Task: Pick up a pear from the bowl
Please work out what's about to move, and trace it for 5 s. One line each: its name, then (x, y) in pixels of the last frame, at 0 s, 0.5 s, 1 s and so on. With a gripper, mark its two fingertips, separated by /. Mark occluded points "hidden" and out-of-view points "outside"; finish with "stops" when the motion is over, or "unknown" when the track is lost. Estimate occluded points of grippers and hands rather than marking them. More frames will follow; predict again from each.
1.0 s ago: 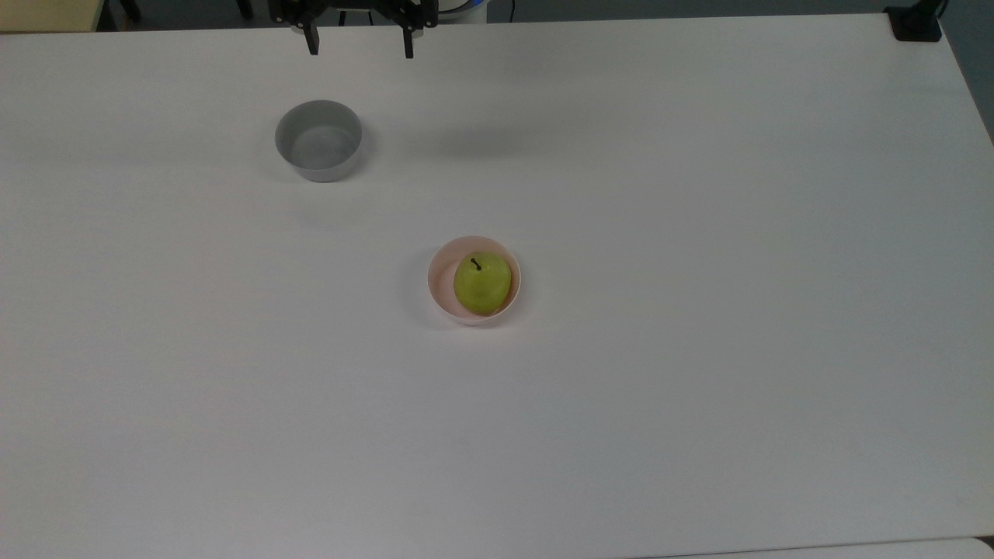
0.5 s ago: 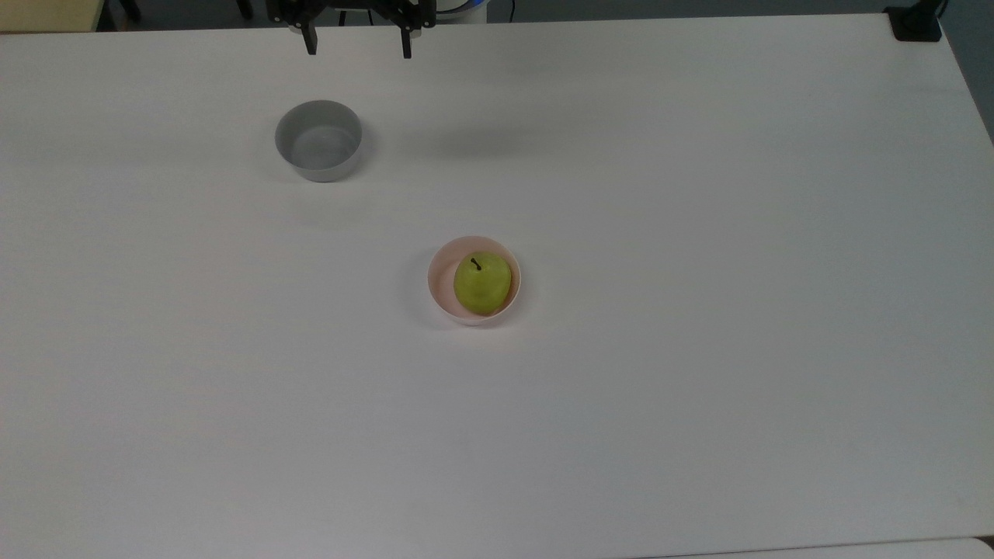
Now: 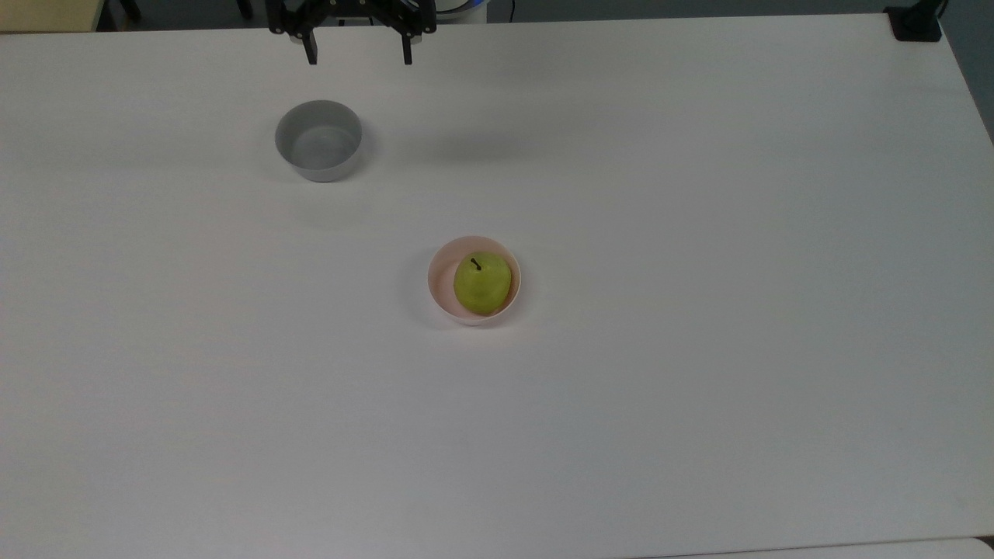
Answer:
green pear: (483, 283) (483, 283) (483, 283) (483, 283) (483, 283) (483, 283) (483, 285) (483, 286) (478, 268) (448, 249) (376, 245)
gripper: (317, 62)/(403, 61) (361, 128)/(443, 121) (423, 217)/(495, 205) (429, 257)/(499, 245) (448, 280)/(517, 270) (451, 290)/(516, 281) (455, 294)/(512, 286) (458, 295)/(509, 288) (455, 284)/(506, 277) (434, 251)/(490, 245) (364, 250)/(421, 249)

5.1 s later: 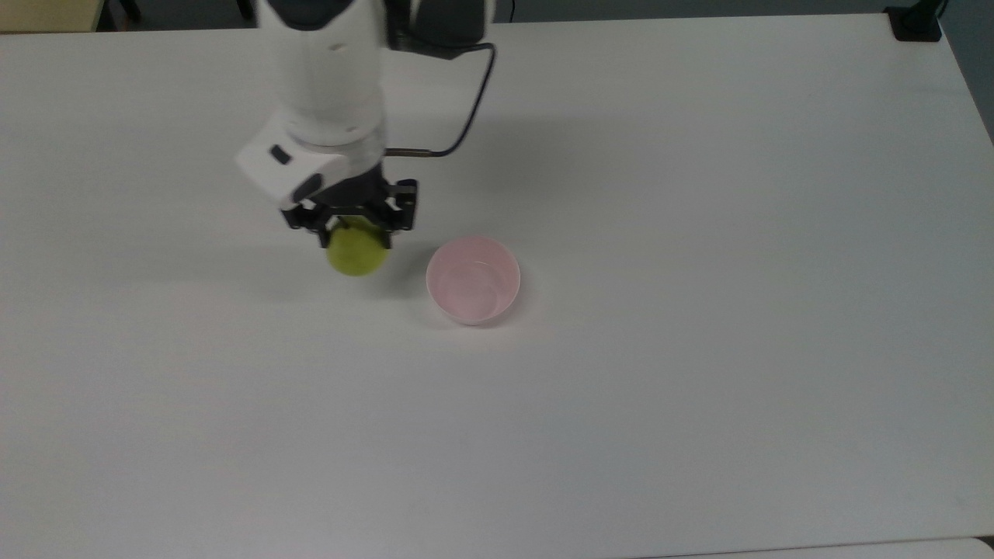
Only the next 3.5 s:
green pear: (357, 244) (303, 259) (304, 287) (296, 300) stops
gripper: (324, 248)/(381, 248) (274, 264)/(331, 266) (272, 294)/(327, 296) (263, 308)/(317, 310) (260, 309)/(319, 312) (250, 306)/(324, 309) (241, 268)/(319, 272) (282, 174)/(366, 176)

